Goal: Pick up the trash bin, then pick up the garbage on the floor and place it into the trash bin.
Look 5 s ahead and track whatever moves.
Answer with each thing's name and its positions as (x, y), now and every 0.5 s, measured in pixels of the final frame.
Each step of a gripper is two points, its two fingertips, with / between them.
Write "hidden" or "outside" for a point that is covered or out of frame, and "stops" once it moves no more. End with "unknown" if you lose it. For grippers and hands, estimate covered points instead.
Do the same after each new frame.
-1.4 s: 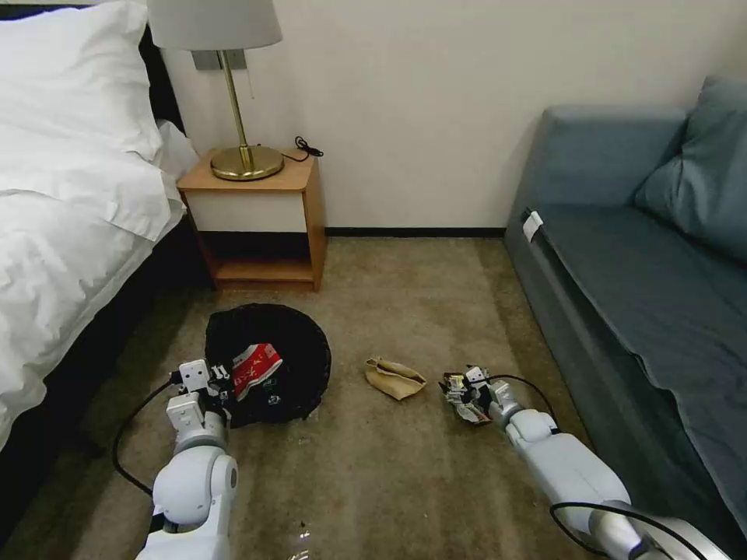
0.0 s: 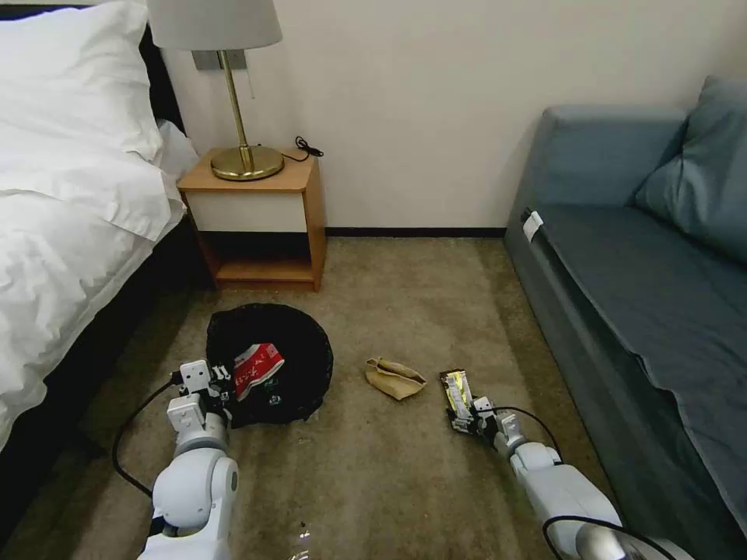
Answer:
white trash bin with black liner: (270, 364) (270, 364) (270, 364) (271, 364) (279, 363) (286, 361) (292, 360) (296, 359) (282, 358) (267, 357) (268, 357)
yellow and silver snack wrapper: (459, 397) (460, 393) (460, 389) (449, 381) (389, 355) (330, 328) (292, 326) (287, 361) (277, 364) (268, 367) (269, 369)
red and white package: (256, 369) (256, 369) (256, 369) (258, 368) (265, 367) (272, 366) (278, 365) (282, 363) (270, 363) (258, 363) (259, 363)
robot's left gripper: (213, 357)/(214, 356) (213, 356)/(214, 355) (213, 356)/(215, 355) (216, 357)/(218, 357) (222, 356)/(224, 356) (229, 354)/(230, 353) (238, 352)/(240, 351) (241, 351)/(243, 351) (237, 352)/(238, 351) (210, 351)/(212, 351) (211, 351)/(213, 351)
robot's right gripper: (476, 398)/(449, 411) (468, 400)/(458, 404) (465, 402)/(464, 402) (449, 363)/(449, 363) (367, 295)/(367, 295) (301, 298)/(300, 298) (294, 330)/(293, 331) (304, 330)/(283, 347) (327, 298)/(289, 325) (385, 284)/(349, 302) (390, 345)/(365, 368)

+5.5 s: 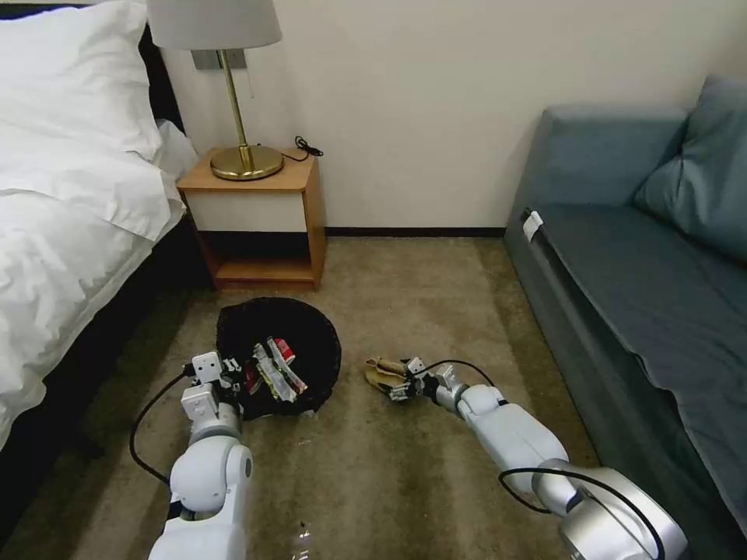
white trash bin with black liner: (279, 358) (282, 364) (281, 363) (278, 361) (279, 358) (282, 356) (288, 362) (286, 359) (288, 357) stops
crumpled brown paper bag: (394, 378) (394, 378) (397, 373) (399, 373) (403, 367) (412, 352) (414, 277) (344, 246) (316, 277) (307, 322) (301, 347)
red and white package: (267, 363) (271, 370) (270, 369) (266, 366) (267, 365) (271, 363) (277, 367) (273, 365) (278, 363) stops
robot's left gripper: (223, 351)/(225, 350) (227, 357)/(229, 356) (224, 356)/(226, 355) (221, 353)/(223, 352) (221, 351)/(223, 350) (226, 349)/(228, 348) (234, 353)/(235, 353) (231, 351)/(233, 351) (234, 349)/(236, 348) stops
robot's right gripper: (403, 362)/(381, 385) (408, 374)/(384, 395) (413, 379)/(399, 390) (409, 383)/(409, 383) (411, 377)/(410, 378) (419, 364)/(419, 364) (419, 293)/(418, 293) (351, 267)/(351, 267) (326, 306)/(326, 306) (318, 343)/(318, 344) (317, 357)/(312, 361)

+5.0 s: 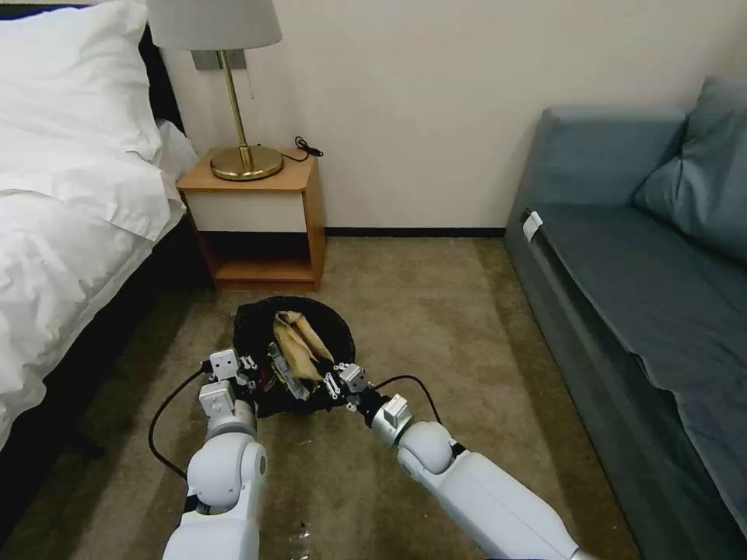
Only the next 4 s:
white trash bin with black liner: (294, 356) (292, 358) (281, 348) (270, 338) (263, 332) stops
yellow and silver snack wrapper: (291, 369) (286, 371) (279, 358) (273, 345) (268, 336) (269, 342) stops
crumpled brown paper bag: (301, 347) (293, 372) (285, 360) (278, 348) (273, 340) (271, 344) stops
red and white package: (282, 363) (281, 365) (277, 353) (273, 341) (271, 333) (272, 339) stops
robot's left gripper: (239, 348)/(241, 348) (238, 350)/(240, 349) (235, 348)/(236, 348) (228, 340)/(230, 339) (221, 338)/(222, 337) (222, 343)/(223, 342) (214, 341)/(225, 330) (182, 329)/(220, 306) (182, 320)/(233, 313)
robot's right gripper: (317, 357)/(312, 361) (332, 334)/(307, 353) (423, 280)/(383, 292) (520, 315)/(478, 318) (522, 343)/(481, 349) (529, 355)/(488, 361) (527, 360)/(486, 367) (523, 360)/(482, 367) (558, 349)/(511, 346)

